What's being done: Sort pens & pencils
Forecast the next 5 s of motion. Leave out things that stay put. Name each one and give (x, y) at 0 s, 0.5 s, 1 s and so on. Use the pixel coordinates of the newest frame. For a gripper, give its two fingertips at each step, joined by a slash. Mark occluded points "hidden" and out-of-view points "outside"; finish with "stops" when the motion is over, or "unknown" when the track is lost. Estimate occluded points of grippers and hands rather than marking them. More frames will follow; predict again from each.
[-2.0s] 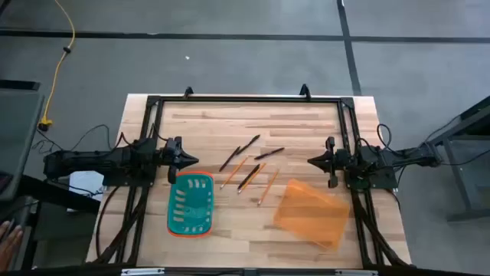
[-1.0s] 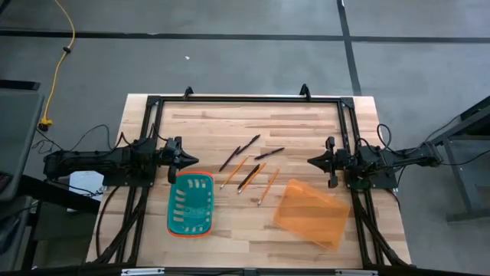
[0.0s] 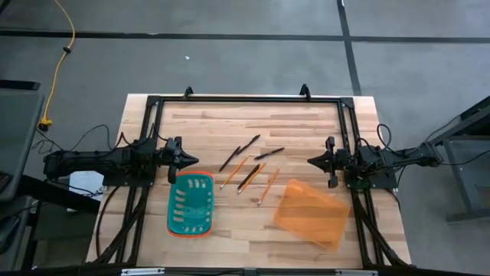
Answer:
robot's left gripper: (199, 161)/(199, 161) (199, 159)/(199, 159) (195, 148)/(195, 148) (192, 133)/(192, 133) (225, 146)/(225, 146) (229, 156)/(230, 159) (232, 155)/(235, 160) (230, 154)/(233, 158) stops

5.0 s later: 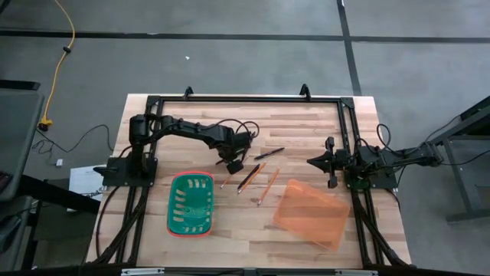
black pen: (228, 157) (231, 146) (215, 161) (202, 179) (195, 194) (192, 199) (192, 203) (193, 205) (196, 205) stops
robot's left gripper: (229, 156)/(230, 157) (232, 143)/(233, 144) (217, 158)/(218, 158) (197, 189)/(197, 190) (190, 192)/(191, 193) (193, 200)/(192, 201) (191, 193)/(190, 193) (193, 205)/(192, 206) (194, 203)/(192, 204) (200, 191)/(194, 196) (221, 165)/(221, 170)

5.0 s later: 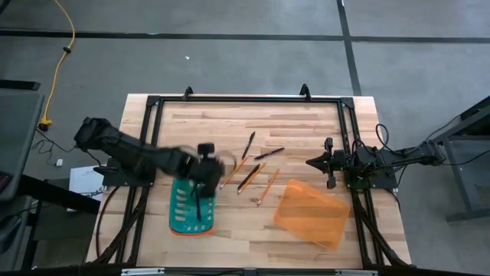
black pen: (249, 145) (249, 145) (249, 145) (249, 145) (249, 145) (249, 145) (248, 145) (247, 146) (245, 145) (250, 146) (237, 149)
robot's left gripper: (221, 165)/(221, 170) (233, 154)/(235, 157) (249, 147)/(252, 151) (246, 142)/(250, 146) (248, 143)/(252, 147) (245, 141)/(248, 146) (244, 142)/(247, 147) (241, 144)/(244, 148) (241, 146)/(241, 147) (245, 148)/(245, 149) (230, 150)/(230, 151)

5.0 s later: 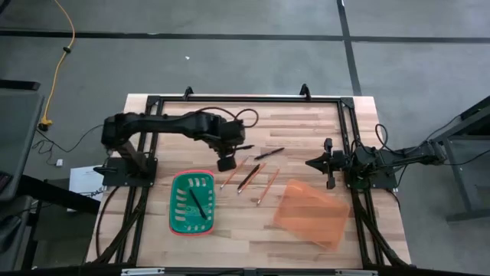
black pen: (237, 149) (225, 151) (215, 158) (206, 165) (198, 172) (192, 180) (188, 189) (184, 199) (183, 201) (182, 204) (182, 205)
robot's left gripper: (230, 150)/(230, 151) (216, 153)/(217, 153) (215, 162)/(215, 163) (206, 164)/(206, 165) (193, 173)/(193, 174) (187, 177)/(187, 178) (194, 188)/(193, 189) (194, 195)/(194, 195) (192, 198)/(191, 199) (191, 198)/(189, 200) (194, 196)/(189, 199)

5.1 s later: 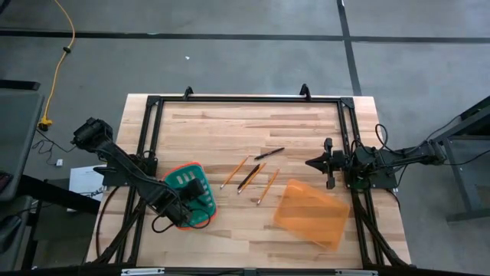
robot's left gripper: (194, 196)/(189, 199) (203, 187)/(200, 191) (228, 171)/(228, 176) (236, 169)/(236, 174) (225, 180)/(224, 184) (211, 179)/(210, 184) (200, 173)/(198, 177) (194, 175)/(192, 179) stops
robot's right gripper: (305, 163)/(305, 163) (305, 163)/(305, 163) (305, 163)/(305, 163) (305, 163)/(305, 163) (310, 155)/(310, 155) (306, 149)/(306, 149) (284, 148)/(284, 148) (254, 155)/(254, 155) (252, 170)/(252, 170) (259, 187)/(258, 181) (265, 199)/(262, 192)

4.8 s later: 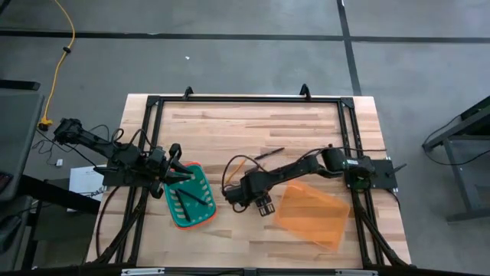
orange pencil: (269, 187) (269, 187) (271, 190) (271, 190) (272, 190) (269, 184) (269, 186) (276, 199) (288, 208) (308, 209) (319, 212)
robot's right gripper: (263, 198)/(260, 190) (264, 199)/(261, 194) (262, 197)/(261, 196) (261, 197)/(260, 197) (265, 195)/(265, 195) (259, 189)/(259, 189) (257, 191)/(257, 191) (261, 203)/(261, 203) (264, 208)/(264, 208) (285, 200)/(285, 200) (297, 207)/(297, 207)

